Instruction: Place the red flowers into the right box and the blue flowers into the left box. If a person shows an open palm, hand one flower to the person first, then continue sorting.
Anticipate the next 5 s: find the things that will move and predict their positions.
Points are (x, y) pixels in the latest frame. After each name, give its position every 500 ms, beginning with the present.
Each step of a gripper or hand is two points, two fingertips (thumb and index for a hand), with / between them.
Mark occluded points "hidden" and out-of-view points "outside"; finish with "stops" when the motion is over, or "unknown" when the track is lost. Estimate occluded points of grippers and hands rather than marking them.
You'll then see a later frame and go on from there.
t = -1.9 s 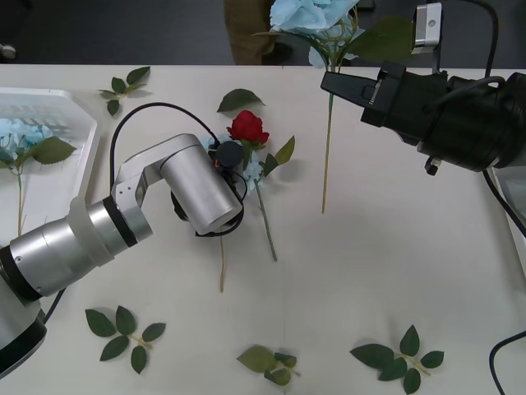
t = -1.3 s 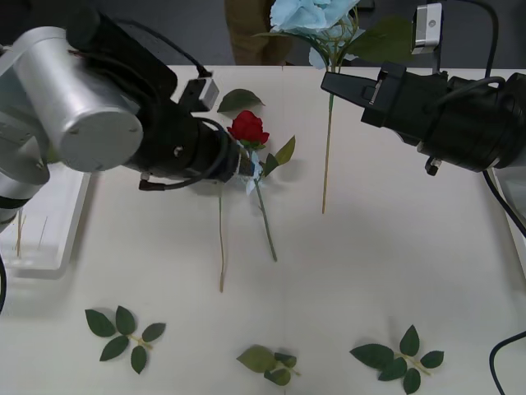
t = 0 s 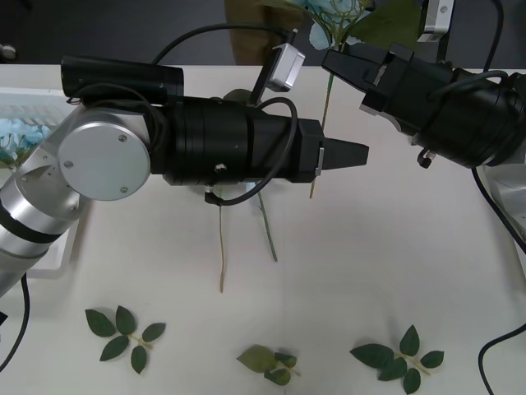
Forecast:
blue hydrangea flower: (332, 69) (332, 69) (332, 69) (327, 74) (322, 79) (293, 88) (114, 105) hidden hidden (7, 167) (8, 170)
robot's left gripper: (362, 153)/(320, 142) (377, 148)/(333, 142) (363, 138)/(356, 137) (360, 138)/(359, 138) (360, 138)/(359, 138) (313, 158)/(313, 158) (127, 167)/(126, 167) outside outside outside outside
robot's right gripper: (325, 54)/(325, 54) (325, 54)/(325, 54) (325, 54)/(325, 54) (324, 51)/(326, 56) (353, 56)/(355, 63) (437, 89)/(433, 92) (428, 101)/(431, 101) (334, 151)/(362, 132) (347, 159)/(379, 141) (353, 139)/(382, 127) (390, 129)/(410, 100)

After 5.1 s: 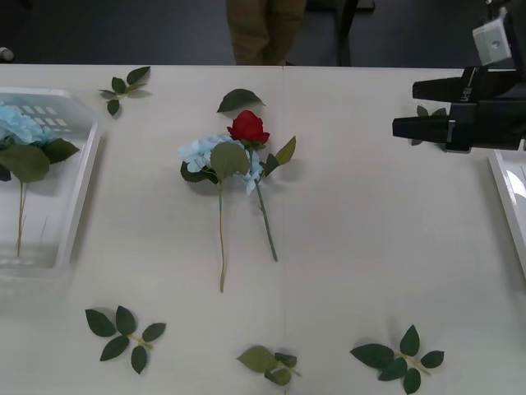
blue hydrangea flower: (220, 200) (220, 200) (220, 200) (220, 200) (221, 199) (215, 196) (145, 191) (29, 140) (0, 160) (0, 171) (0, 184)
robot's left gripper: (3, 177)/outside (119, 164)/(67, 175) (210, 200)/(169, 182) (253, 215)/(211, 203) (240, 217)/(204, 207) (221, 211)/(219, 210) (143, 209)/(143, 209) (20, 167)/(20, 167) outside outside outside
robot's right gripper: (394, 122)/(412, 90) (400, 125)/(416, 90) (399, 130)/(415, 95) stops

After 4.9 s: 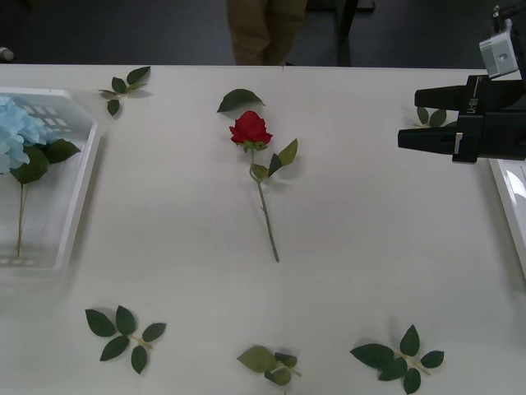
red rose: (261, 180) (261, 180) (261, 180) (261, 180) (261, 180) (261, 180) (262, 180) (259, 174) (228, 134) (249, 70) (277, 51)
human hand: outside outside outside outside outside outside outside outside (248, 20)/(275, 22) (226, 75)/(250, 102) (222, 88)/(246, 121)
robot's left gripper: outside (9, 195)/outside (15, 191)/outside (144, 155)/(90, 165) (265, 196)/(221, 192) (284, 205)/(243, 199) (267, 192)/(256, 190) (256, 181)/(256, 181) (230, 145)/(229, 145) (248, 81)/(247, 81) (291, 64)/(291, 63)
robot's right gripper: (400, 133)/(414, 98) (400, 133)/(414, 98) (400, 133)/(414, 98) (400, 132)/(414, 98) (400, 133)/(415, 97) (401, 132)/(416, 97) (401, 132)/(415, 98) (401, 133)/(415, 97) (402, 131)/(416, 97) (412, 136)/(422, 105) (424, 141)/(427, 114)

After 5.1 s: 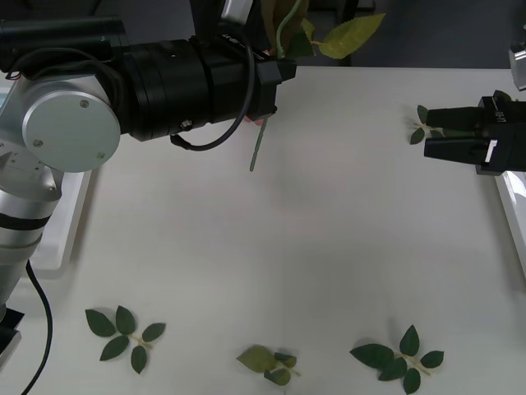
red rose: (284, 49) (284, 49) (303, 60) (322, 70) (321, 73) (317, 77) (343, 53) (433, 23) (420, 12) (359, 8) (345, 12)
human hand: (222, 89)/(247, 122) (222, 89)/(247, 123) (223, 89)/(247, 123) (224, 89)/(247, 123) (224, 89)/(247, 123) (225, 89)/(248, 123) (225, 89)/(248, 123) (227, 89)/(250, 123) (230, 87)/(253, 120) (238, 64)/(262, 96) outside
robot's left gripper: (291, 64)/(291, 64) (292, 65)/(291, 65) (307, 68)/(306, 68) (323, 87)/(323, 87) (323, 89)/(322, 89) (330, 93)/(314, 83) (346, 97)/(302, 75) (346, 96)/(302, 74) (310, 87)/(270, 71) (235, 82)/(200, 69) (223, 87)/(189, 77)
robot's right gripper: (426, 143)/(427, 118) (396, 164)/(381, 153) (317, 144)/(311, 145) (296, 128)/(294, 126) (291, 137)/(291, 137) (290, 138)/(290, 138) (305, 124)/(305, 124) (399, 91)/(399, 91) (404, 34)/(404, 33) (352, 15)/(352, 15) (343, 1)/(343, 0)

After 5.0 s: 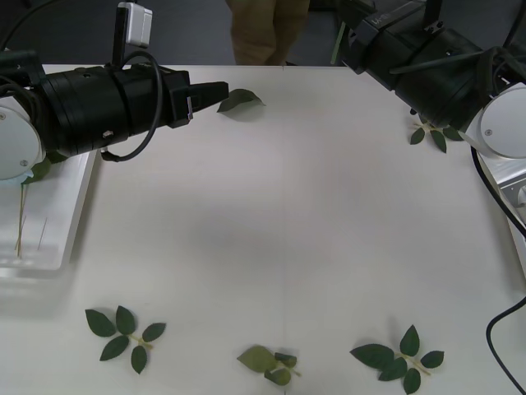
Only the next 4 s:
robot's left gripper: (223, 87)/(189, 77) (223, 87)/(189, 77) (223, 87)/(189, 77) (223, 88)/(189, 77) (223, 89)/(189, 78) (220, 129)/(188, 111) (205, 226)/(187, 197) (157, 266)/(157, 222) (170, 268)/(170, 226)
robot's right gripper: (343, 1)/(343, 0) (336, 5)/(346, 1) (315, 25)/(352, 6) (376, 85)/(400, 65) (373, 141)/(398, 109) (354, 160)/(380, 127) stops

